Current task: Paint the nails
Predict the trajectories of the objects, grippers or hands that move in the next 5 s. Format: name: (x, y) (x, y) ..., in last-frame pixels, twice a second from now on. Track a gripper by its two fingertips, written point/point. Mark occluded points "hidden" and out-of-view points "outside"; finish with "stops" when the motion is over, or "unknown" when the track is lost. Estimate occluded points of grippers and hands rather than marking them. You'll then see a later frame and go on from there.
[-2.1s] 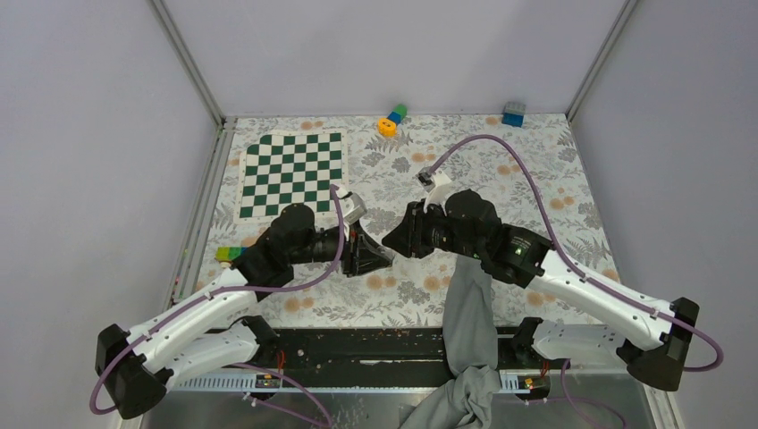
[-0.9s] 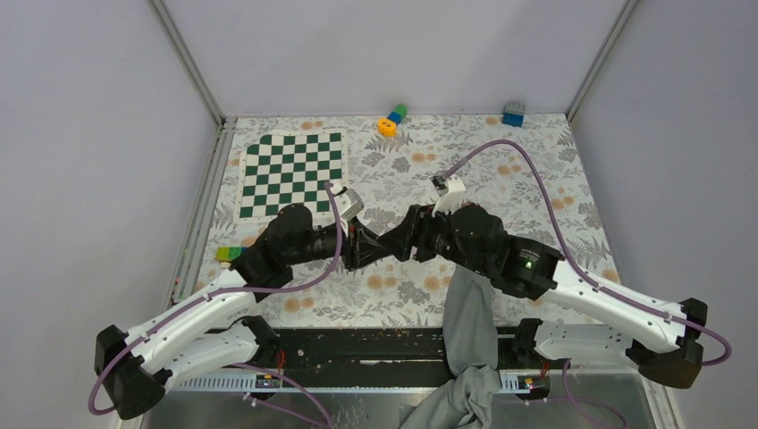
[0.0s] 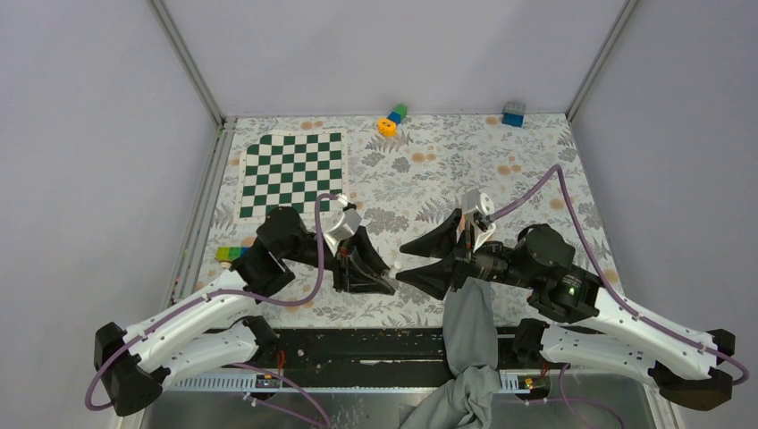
nail polish bottle with white cap: (392, 274) (391, 276) (391, 277) (390, 276) (390, 272) (389, 258) (383, 246) (380, 242) (383, 247) (392, 256) (395, 273)
robot's left gripper: (398, 283)/(396, 290) (399, 287)/(395, 295) (399, 287)/(395, 294) (399, 287)/(396, 295) (398, 282)/(395, 290) (396, 263)/(396, 269) (385, 247)/(388, 253) (381, 244)/(385, 249) (386, 244)/(390, 250) (395, 257)/(396, 264) (401, 281)/(399, 289)
robot's right gripper: (396, 273)/(399, 248) (388, 282)/(389, 260) (389, 277)/(389, 265) (387, 275)/(387, 267) (386, 270)/(386, 263) (385, 248)/(388, 243) (381, 231)/(386, 229) (380, 228)/(385, 227) (380, 230)/(401, 225) (399, 233)/(423, 215) (412, 291)/(416, 250)

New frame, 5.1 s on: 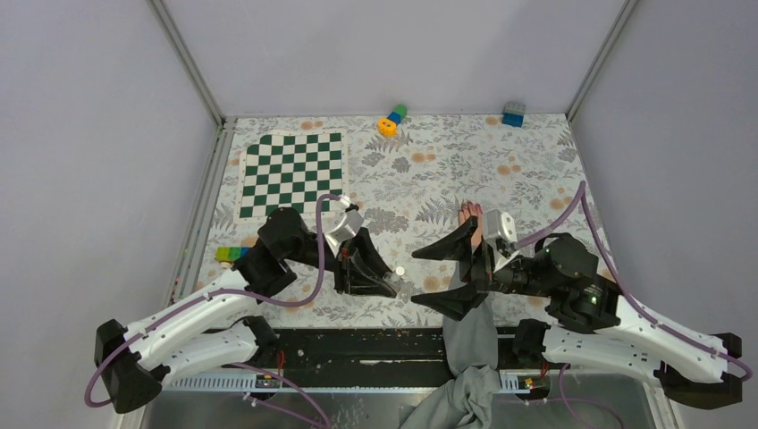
nail polish bottle with white cap: (396, 279) (394, 280) (393, 280) (392, 280) (391, 280) (386, 269) (378, 252) (371, 245) (375, 241) (386, 256) (393, 283)
robot's left gripper: (400, 285)/(398, 293) (399, 288)/(396, 296) (399, 288)/(396, 295) (399, 288)/(396, 295) (399, 288)/(395, 296) (396, 280)/(394, 288) (384, 253)/(386, 259) (372, 247)/(377, 252) (377, 240)/(381, 245) (393, 264)/(394, 271) (399, 294)/(395, 302)
robot's right gripper: (409, 295)/(410, 254) (393, 291)/(394, 258) (388, 289)/(388, 267) (386, 286)/(386, 267) (387, 280)/(387, 272) (382, 272)/(383, 265) (374, 242)/(378, 239) (368, 234)/(373, 234) (372, 235)/(392, 231) (409, 256)/(422, 236) (402, 298)/(400, 266)

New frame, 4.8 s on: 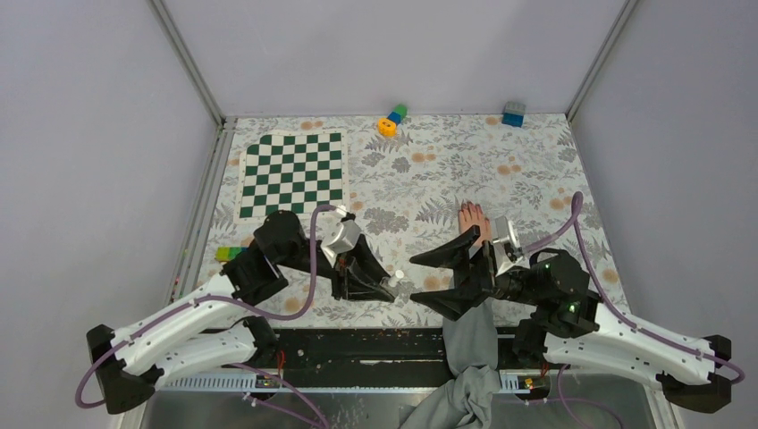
nail polish bottle with white cap: (393, 281) (392, 288) (390, 288) (389, 289) (386, 281) (382, 259) (375, 250) (376, 250) (385, 264) (395, 279) (391, 288)
robot's left gripper: (398, 289)/(395, 297) (397, 298)/(394, 306) (397, 298)/(393, 306) (396, 298)/(392, 306) (396, 290)/(393, 299) (390, 263)/(392, 270) (379, 253)/(383, 258) (377, 249)/(382, 254) (382, 241)/(386, 247) (400, 284)/(399, 293) (398, 298)/(395, 306)
robot's right gripper: (408, 293)/(409, 258) (391, 297)/(388, 267) (388, 295)/(385, 272) (387, 291)/(385, 280) (384, 280)/(383, 273) (375, 250)/(377, 246) (373, 238)/(377, 236) (374, 237)/(382, 235) (404, 243)/(424, 232) (407, 293)/(410, 260) (389, 299)/(386, 268)

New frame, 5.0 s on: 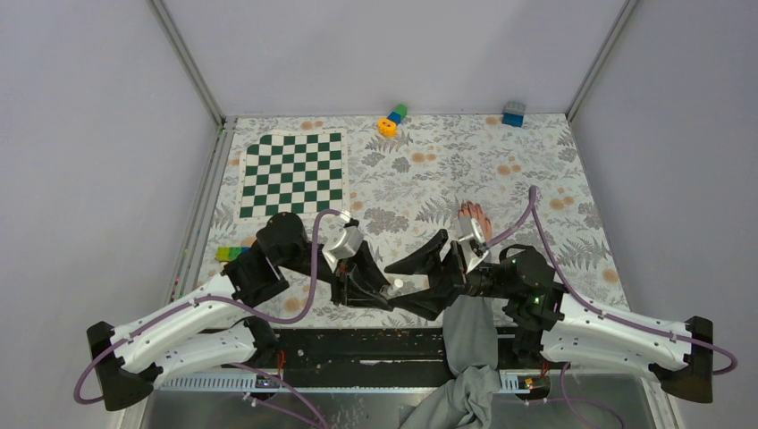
nail polish bottle with white cap: (391, 289) (390, 289) (388, 286) (386, 272) (378, 253) (371, 246) (375, 239) (389, 273) (389, 290) stops
robot's left gripper: (398, 298)/(395, 307) (399, 297)/(395, 306) (398, 296)/(395, 304) (394, 275)/(394, 282) (382, 253)/(385, 259) (375, 246)/(379, 251) (380, 237)/(383, 243) (397, 281)/(394, 290) (396, 300)/(392, 308) stops
robot's right gripper: (388, 299)/(385, 269) (391, 296)/(388, 277) (382, 291)/(381, 283) (379, 268)/(379, 262) (372, 244)/(376, 241) (368, 240)/(379, 235) (400, 243)/(417, 226) (401, 293)/(401, 259) (391, 292)/(390, 270) (385, 298)/(382, 286) (381, 291)/(380, 283)

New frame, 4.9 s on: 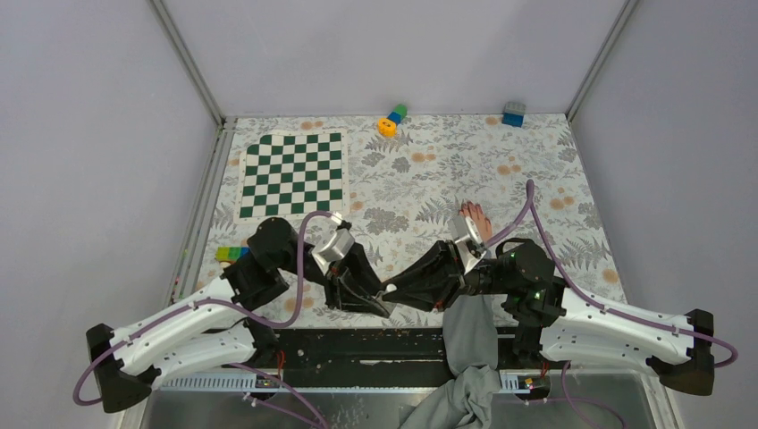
nail polish bottle with white cap: (386, 295) (384, 269) (375, 254) (370, 243) (383, 249) (390, 283) (389, 302) (387, 310) (384, 318) (382, 317) (381, 297)
robot's left gripper: (395, 302)/(391, 311) (392, 272)/(391, 280) (376, 249)/(381, 254) (372, 246)/(377, 251) (384, 247)/(387, 253) (395, 294)/(392, 302) (391, 318)/(386, 325) (391, 323)/(386, 330) (390, 325)/(385, 332) (390, 325)/(385, 332) (391, 303)/(389, 311)
robot's right gripper: (382, 295)/(380, 287) (374, 262)/(375, 256) (371, 236)/(375, 233) (370, 231)/(375, 230) (400, 226)/(419, 218) (424, 294)/(428, 258) (398, 332)/(390, 298) (395, 333)/(387, 304) (387, 325)/(383, 309) (383, 321)/(381, 313) (379, 299)/(379, 291)

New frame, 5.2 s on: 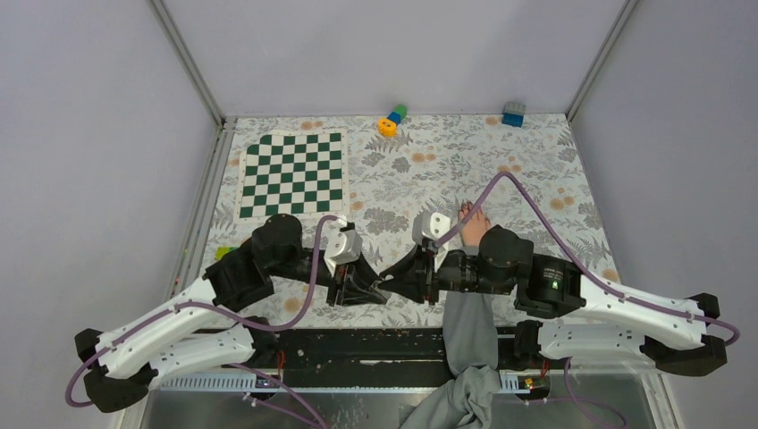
nail polish bottle with white cap: (381, 287) (370, 260) (368, 254) (383, 267) (391, 282) (389, 299) (388, 306) (385, 304) (381, 289) (370, 257) (362, 245)
robot's left gripper: (390, 289)/(389, 297) (377, 259)/(380, 266) (377, 251)/(381, 258) (391, 258)/(393, 265) (399, 293)/(397, 302) (397, 311)/(394, 319) (396, 314)/(393, 322) (395, 315)/(391, 323) (392, 291)/(391, 299) (375, 255)/(379, 262) (367, 245)/(372, 251)
robot's right gripper: (376, 285)/(377, 278) (366, 251)/(371, 247) (365, 247)/(380, 238) (395, 251)/(413, 235) (408, 307)/(406, 270) (392, 324)/(387, 287) (386, 322)/(382, 293) (381, 309)/(381, 300) (378, 284)/(378, 280) (368, 246)/(371, 244) (364, 235)/(367, 234)

